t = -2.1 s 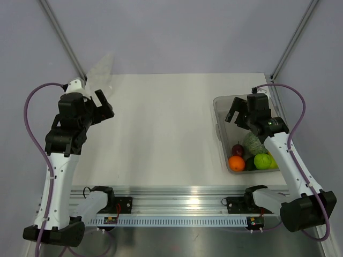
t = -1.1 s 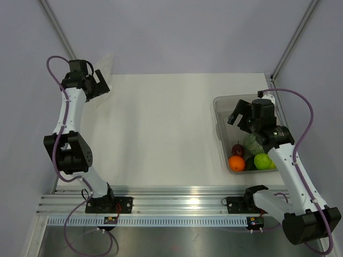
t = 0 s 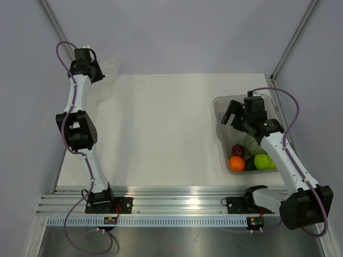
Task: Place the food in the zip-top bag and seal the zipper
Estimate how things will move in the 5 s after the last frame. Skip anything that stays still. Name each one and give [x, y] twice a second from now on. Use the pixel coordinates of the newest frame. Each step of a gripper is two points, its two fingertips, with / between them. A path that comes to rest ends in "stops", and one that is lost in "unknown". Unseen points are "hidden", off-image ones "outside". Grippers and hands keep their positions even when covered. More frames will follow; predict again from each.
clear zip-top bag: [103, 81] [123, 90] [155, 102] [179, 114] [182, 112] [182, 111] [182, 110] [182, 111] [184, 114] [185, 118] [183, 120]
robot's left gripper: [101, 78]/[101, 78] [113, 84]/[113, 84] [147, 99]/[147, 99] [136, 116]/[151, 114] [163, 129]/[176, 139] [169, 127]/[179, 135] [173, 124]/[180, 131] [176, 118]/[176, 118] [177, 119]/[177, 119] [177, 124]/[178, 124] [176, 127]/[176, 127]
robot's right gripper: [223, 119]/[240, 126] [224, 121]/[241, 128] [228, 127]/[245, 135] [229, 133]/[246, 141] [227, 134]/[243, 142] [227, 136]/[244, 144] [227, 137]/[243, 145] [225, 138]/[242, 146] [218, 132]/[232, 139] [199, 135]/[213, 140] [192, 134]/[195, 135]

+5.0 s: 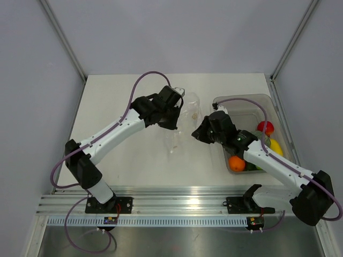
clear zip-top bag: [183, 120] [178, 121] [176, 127] [177, 132] [177, 134] [178, 132] [178, 132] [179, 132] [182, 131] [190, 130] [193, 131]
orange: [236, 163] [236, 163] [236, 163] [236, 163] [236, 163] [236, 163] [236, 164] [238, 158] [241, 145] [237, 139] [220, 131]
dark green avocado: [251, 163] [251, 163] [251, 163] [251, 163] [251, 163] [251, 163] [251, 164] [248, 165] [242, 164] [234, 163] [234, 163]
dark red apple: hidden [237, 150] [237, 150] [237, 150] [237, 150] [237, 150] hidden hidden [236, 152] [229, 146] [229, 147]
green apple: [262, 161] [262, 161] [262, 161] [262, 161] [262, 161] [262, 161] [262, 163] [260, 164] [257, 164] [247, 164] [249, 164]
robot's left gripper: [175, 127]/[175, 127] [160, 129]/[173, 133] [167, 136]/[168, 136] [174, 137]/[174, 137] [181, 135]/[182, 135] [182, 134]/[182, 134] [182, 135]/[182, 135] [182, 135]/[182, 135] [185, 133]/[185, 133] [194, 134]/[194, 134] [198, 133]/[198, 133]
robot's right gripper: [193, 134]/[194, 134] [185, 127]/[185, 127] [181, 133]/[181, 133] [196, 136]/[196, 136] [202, 130]/[219, 134] [231, 144]/[248, 156] [231, 156]/[245, 170] [231, 158]/[242, 169] [237, 139]/[248, 150] [235, 137]/[247, 146] [209, 129]/[221, 135]

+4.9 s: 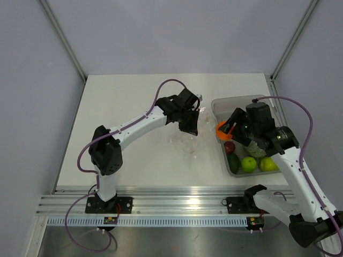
orange: [224, 131] [206, 132] [187, 134] [183, 134] [182, 135] [182, 135] [182, 135] [183, 135] [180, 134] [179, 133] [177, 133]
dark green avocado: [234, 163] [234, 163] [234, 163] [234, 163] [233, 164] [234, 163] [237, 146] [217, 132] [195, 136] [190, 137] [190, 138]
robot's left gripper: [197, 134]/[197, 134] [197, 133]/[197, 133] [198, 132]/[198, 132] [194, 129]/[194, 129] [193, 131]/[193, 131] [193, 131]/[193, 131] [193, 131]/[194, 131] [194, 131]/[194, 131] [195, 130]/[195, 130] [193, 127]/[194, 127] [192, 130]/[192, 130]
robot's right gripper: [220, 129]/[232, 137] [198, 127]/[215, 134] [215, 129]/[228, 135] [232, 153]/[246, 164] [227, 158]/[241, 169] [230, 158]/[240, 166] [235, 141]/[246, 150] [219, 122]/[230, 129] [197, 120]/[214, 128] [232, 127]/[244, 137] [226, 150]/[239, 161]

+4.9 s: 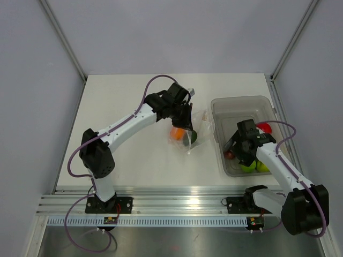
dark red apple: [230, 154] [229, 152] [230, 152] [235, 140] [217, 123] [200, 141] [198, 141] stops
robot's right gripper: [226, 151]/[240, 162] [225, 147]/[235, 155] [226, 150]/[235, 156] [232, 136]/[241, 143] [213, 122]/[222, 127] [206, 125]/[223, 131] [240, 142]/[254, 156] [243, 153]/[256, 168] [242, 156]/[254, 170] [233, 154]/[246, 166] [238, 150]/[253, 162]

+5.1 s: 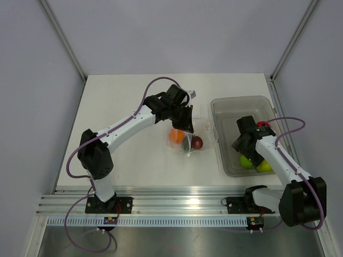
clear zip-top bag: [192, 135] [192, 135] [192, 135] [197, 129] [196, 126] [188, 126] [188, 127] [190, 130] [194, 130] stops
orange: [176, 135] [176, 135] [177, 135] [182, 134] [181, 132] [173, 130] [176, 128] [177, 132] [180, 133] [181, 137] [181, 138]
dark green avocado: [188, 142] [188, 142] [189, 142] [195, 138] [194, 136] [185, 135] [187, 135] [189, 138] [192, 139] stops
dark red apple: [196, 142] [196, 142] [197, 142] [202, 138] [200, 137] [192, 137] [191, 138] [194, 140] [197, 141] [202, 139] [201, 138]
green apple: [247, 161] [247, 161] [248, 161] [247, 159] [246, 158] [244, 158] [240, 149] [231, 125] [202, 118] [198, 127] [195, 128]
robot's left gripper: [193, 132]/[193, 132] [193, 132]/[193, 132] [193, 132]/[193, 132] [193, 131]/[193, 131] [188, 111]/[188, 111] [183, 118]/[183, 118] [185, 119]/[185, 119] [189, 122]/[189, 122] [192, 121]/[192, 121] stops
robot's right gripper: [239, 151]/[254, 163] [239, 155]/[252, 165] [243, 154]/[255, 165] [243, 154]/[254, 163] [242, 152]/[253, 162] [240, 153]/[251, 162] [239, 146]/[249, 155] [230, 118]/[240, 126] [198, 114]/[209, 118] [194, 115]/[211, 122] [210, 117]/[228, 124]

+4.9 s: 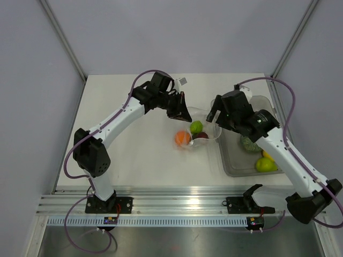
clear zip-top bag: [197, 128] [189, 127] [181, 114] [178, 122] [175, 131] [177, 129] [177, 130] [179, 130] [180, 130] stops
orange: [182, 138] [175, 136] [168, 124] [165, 136] [161, 140] [161, 138] [161, 138] [163, 138] stops
dark green avocado: [195, 139] [189, 135] [182, 121] [177, 131] [176, 138] [175, 138] [175, 138] [177, 138] stops
dark red apple: [202, 138] [196, 134] [189, 120] [185, 125] [186, 135] [184, 134] [184, 134] [186, 134] [186, 135] [187, 136] [188, 138]
green apple: [196, 127] [189, 124] [179, 109] [172, 122] [170, 127] [171, 126] [173, 126] [175, 127] [176, 127] stops
green netted melon: [252, 140] [252, 140] [252, 140] [252, 140] [252, 140] [252, 140] [252, 140] [252, 138] [246, 132] [244, 128] [244, 130]
yellow mango: [270, 151] hidden [270, 151] [270, 151] hidden [270, 151] [270, 151] [269, 150] [266, 150] [256, 152] [255, 153]
robot's left gripper: [192, 120]/[192, 120] [188, 120]/[188, 120] [166, 105]/[166, 105] [172, 111]/[172, 111] [175, 122]/[175, 122] [175, 119]/[175, 119] [175, 120]/[175, 120] [177, 119]/[177, 119] [178, 121]/[178, 121] [180, 122]/[180, 122] [182, 124]/[182, 124]
robot's right gripper: [208, 117]/[226, 123] [212, 136]/[213, 136] [206, 115]/[206, 115] [197, 116]/[197, 116] [197, 133]/[203, 134] [221, 110]/[237, 118] [251, 134]/[265, 148] [237, 116]/[250, 128] [245, 126]/[258, 139] [240, 113]/[252, 126] [243, 122]/[254, 135]

